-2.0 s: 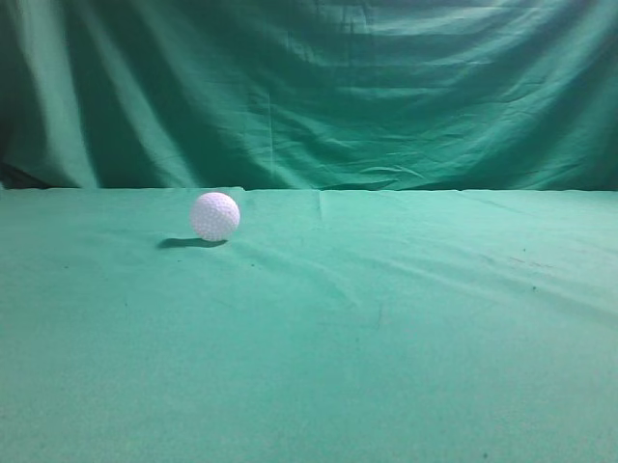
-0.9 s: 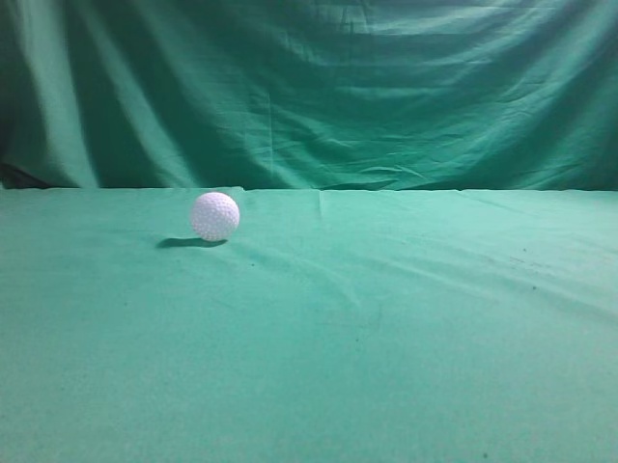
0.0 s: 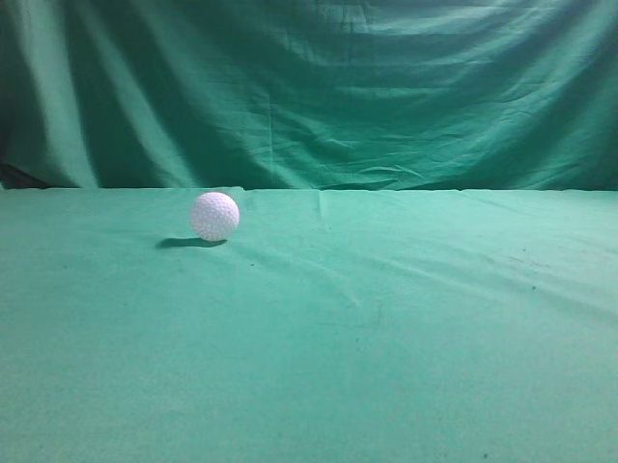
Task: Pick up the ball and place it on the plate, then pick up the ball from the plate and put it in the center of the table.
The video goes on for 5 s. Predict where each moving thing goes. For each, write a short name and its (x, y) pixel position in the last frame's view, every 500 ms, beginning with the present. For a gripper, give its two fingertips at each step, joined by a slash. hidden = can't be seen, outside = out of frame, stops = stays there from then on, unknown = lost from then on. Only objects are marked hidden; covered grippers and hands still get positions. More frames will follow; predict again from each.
white dimpled ball: (214, 216) (214, 216) (214, 216) (214, 216) (214, 216) (214, 216) (214, 216) (214, 216) (214, 216) (200, 195) (165, 93)
left gripper: outside outside outside outside (166, 98)/(184, 94) (184, 138)/(214, 137) (178, 193)/(232, 202) (167, 221)/(237, 235) (176, 223)/(247, 234) (184, 205)/(227, 211) (149, 108)/(196, 106)

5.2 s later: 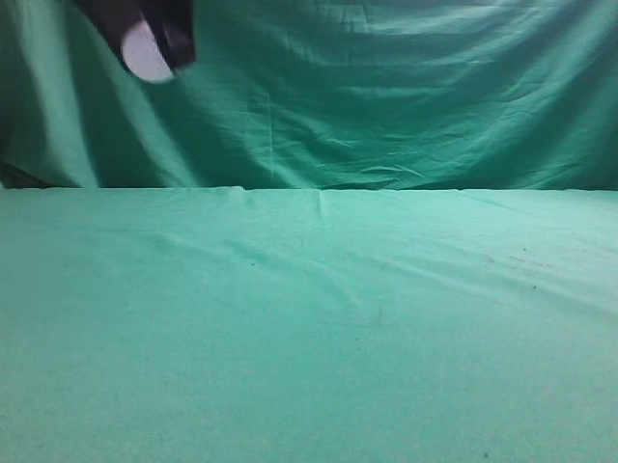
white dimpled ball: (151, 52) hidden hidden hidden hidden hidden hidden hidden hidden hidden (49, 349)
left gripper: (135, 68)/(183, 64) outside outside outside outside outside outside outside outside (71, 11)/(86, 9) outside

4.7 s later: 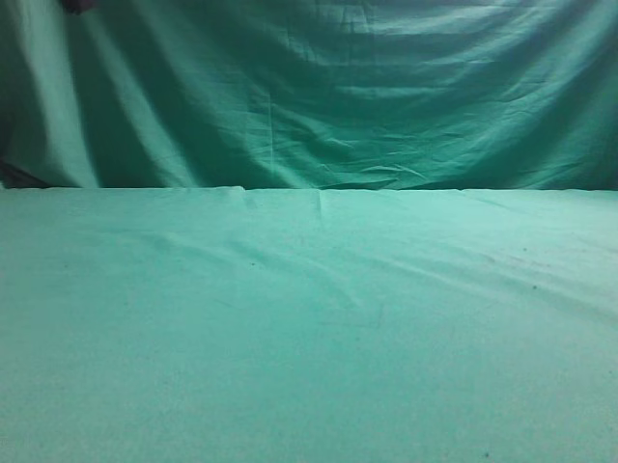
white dimpled ball: hidden (49, 349) (253, 378) (418, 375) (470, 331) (462, 295) (463, 271) (492, 259) (492, 254) (493, 254) (499, 234)
right gripper: outside outside outside outside outside outside (452, 150)/(560, 169) (435, 189)/(567, 192) (441, 242)/(561, 237) (440, 279)/(544, 271) (458, 266)/(528, 262)

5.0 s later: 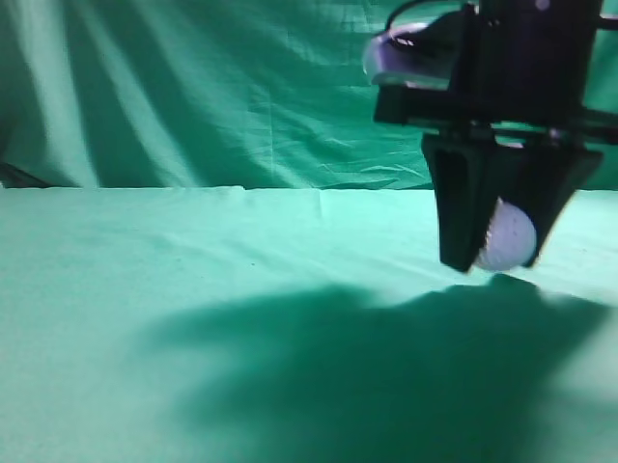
white dimpled ball: (499, 234) (362, 53) (298, 123) (235, 193) (226, 213) (222, 216) stops
right gripper: (458, 266)/(528, 262) (325, 71)/(383, 83) (265, 143)/(319, 148) (205, 215)/(256, 213) (186, 232)/(258, 226) (187, 128)/(253, 130) outside outside outside outside outside

